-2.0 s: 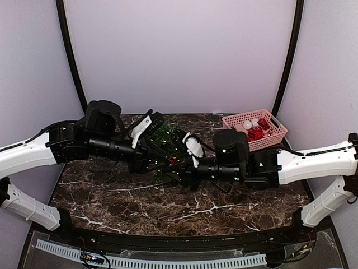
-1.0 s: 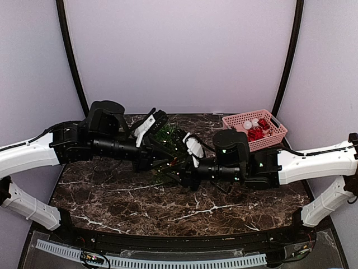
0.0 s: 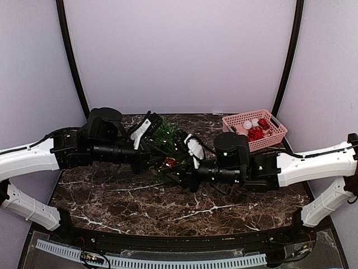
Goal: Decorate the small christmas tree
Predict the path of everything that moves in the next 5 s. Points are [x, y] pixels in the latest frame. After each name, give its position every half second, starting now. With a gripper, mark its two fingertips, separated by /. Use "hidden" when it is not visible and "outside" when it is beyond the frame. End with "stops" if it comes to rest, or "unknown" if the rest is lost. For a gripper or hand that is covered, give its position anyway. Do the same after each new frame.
red gift box ornament: [171, 163] [171, 169] [170, 171] [170, 171] [169, 170] [171, 170] [174, 169] [173, 168] [172, 164] stops
robot's left gripper: [166, 156]/[167, 157] [153, 149]/[159, 151] [164, 157]/[169, 162] [167, 161]/[170, 165] [169, 162]/[169, 162] [169, 161]/[169, 161] [171, 159]/[171, 159] [171, 160]/[171, 160] [168, 153]/[168, 153] stops
robot's right gripper: [163, 172]/[168, 165] [164, 178]/[170, 170] [163, 180]/[169, 171] [162, 179]/[168, 171] [162, 179]/[168, 171] [167, 179]/[180, 165] [184, 153]/[189, 143] [176, 150]/[179, 144] [169, 155]/[172, 152] [169, 151]/[171, 149] [167, 149]/[168, 149]

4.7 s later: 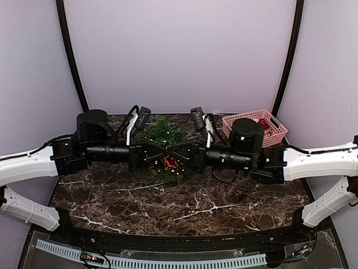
red gift box ornament: [169, 162] [171, 163] [171, 162] [172, 168] [171, 172] [170, 174] [172, 171] [171, 170] [168, 173] [167, 171] [165, 172]
robot's left gripper: [167, 153]/[167, 153] [167, 154]/[168, 154] [160, 149]/[164, 156] [167, 153]/[167, 161] [170, 158]/[169, 162] [171, 162]/[170, 165] [169, 162]/[169, 164] [168, 161]/[167, 163] [167, 160]/[167, 160] [163, 154]/[163, 155] [164, 160]/[164, 161]
robot's right gripper: [168, 150]/[170, 148] [168, 148]/[168, 148] [170, 145]/[170, 145] [175, 148]/[175, 148] [170, 158]/[170, 158] [170, 158]/[170, 158] [170, 157]/[170, 157] [170, 157]/[170, 157] [171, 157]/[171, 157] [171, 162]/[171, 162] [169, 159]/[169, 159]

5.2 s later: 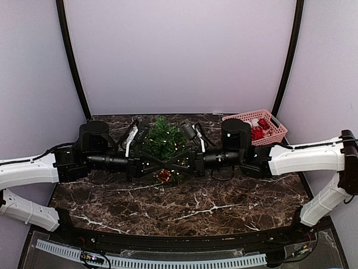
red gift box ornament: [164, 175] [167, 176] [168, 173] [166, 171] [167, 169] stops
robot's left gripper: [163, 165]/[163, 165] [164, 166]/[164, 166] [165, 162]/[165, 163] [166, 159]/[166, 159] [167, 157]/[167, 157] stops
robot's right gripper: [168, 164]/[168, 164] [168, 164]/[168, 164] [171, 163]/[171, 163] [172, 161]/[172, 161] [173, 158]/[173, 158] [174, 157]/[174, 157] [175, 156]/[175, 156] [175, 157]/[175, 157] [174, 159]/[174, 159] stops

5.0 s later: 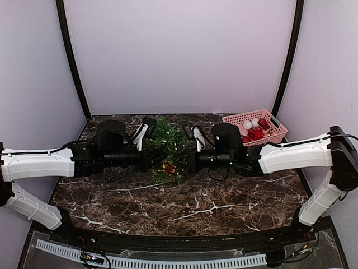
white ball ornament: [247, 125] [247, 125] [247, 125] hidden [247, 125] [247, 125] hidden hidden hidden [233, 115] [200, 135]
robot's left gripper: [166, 154]/[166, 155] [157, 150]/[163, 153] [144, 143]/[154, 148] [116, 116]/[130, 117] [87, 119]/[103, 116] [85, 124]/[102, 124] [85, 124]/[102, 125] [86, 125]/[102, 125] [86, 121]/[101, 121] [110, 120]/[120, 126] [124, 133]/[127, 135]
robot's right gripper: [173, 159]/[173, 159] [171, 159]/[173, 158] [176, 155]/[182, 152] [202, 125]/[219, 122] [244, 115]/[260, 118] [241, 117]/[254, 117] [243, 125]/[253, 124] [244, 125]/[253, 125] [252, 103]/[260, 105] [229, 111]/[236, 112] [189, 134]/[195, 133]

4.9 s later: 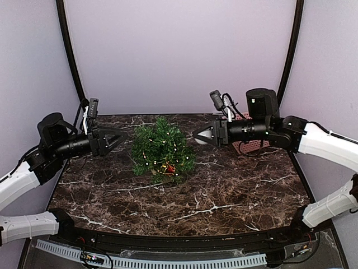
white ball ornament: [204, 136] [173, 125] [150, 116] [145, 118] [140, 120] [139, 120] [140, 120] [143, 124] stops
robot's left gripper: [123, 131]/[126, 134] [127, 137]/[130, 132] [115, 130]/[115, 123] [120, 129]/[116, 121] [121, 127]/[118, 122] [125, 129]/[122, 122] [123, 124]/[123, 123] [122, 124]/[122, 124] [124, 125]/[124, 125] [126, 126]/[126, 126] [128, 128]/[128, 128]
robot's right gripper: [194, 134]/[200, 133] [163, 126]/[169, 121] [141, 119]/[147, 112] [135, 122]/[141, 114] [132, 125]/[137, 117] [130, 125]/[135, 116] [130, 125]/[135, 116] [134, 129]/[140, 120] [135, 133]/[141, 125] [136, 131]/[143, 123] [136, 130]/[144, 122]

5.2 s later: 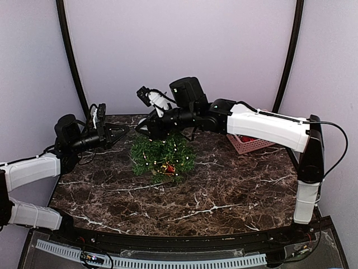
white ball ornament: [145, 125] [145, 125] [146, 126] [145, 125] [144, 124] [144, 124] [145, 126] [146, 127] [147, 129] [149, 130] [151, 130]
robot's left gripper: [129, 129]/[129, 129] [131, 128]/[131, 127] [131, 126]/[131, 126] [130, 125]/[130, 125] [128, 123]/[128, 123] [130, 125]/[130, 125] [131, 126]/[131, 126] [132, 128]/[132, 128] [133, 131]/[133, 131] [137, 135]/[137, 135] [139, 135]/[139, 135]
robot's right gripper: [137, 130]/[144, 122] [138, 130]/[145, 122] [138, 131]/[145, 123] [136, 128]/[143, 120] [135, 128]/[142, 120] [137, 129]/[144, 121] [137, 130]/[145, 122] [138, 132]/[146, 124] [140, 133]/[148, 126] [142, 132]/[150, 125] [144, 133]/[153, 125]

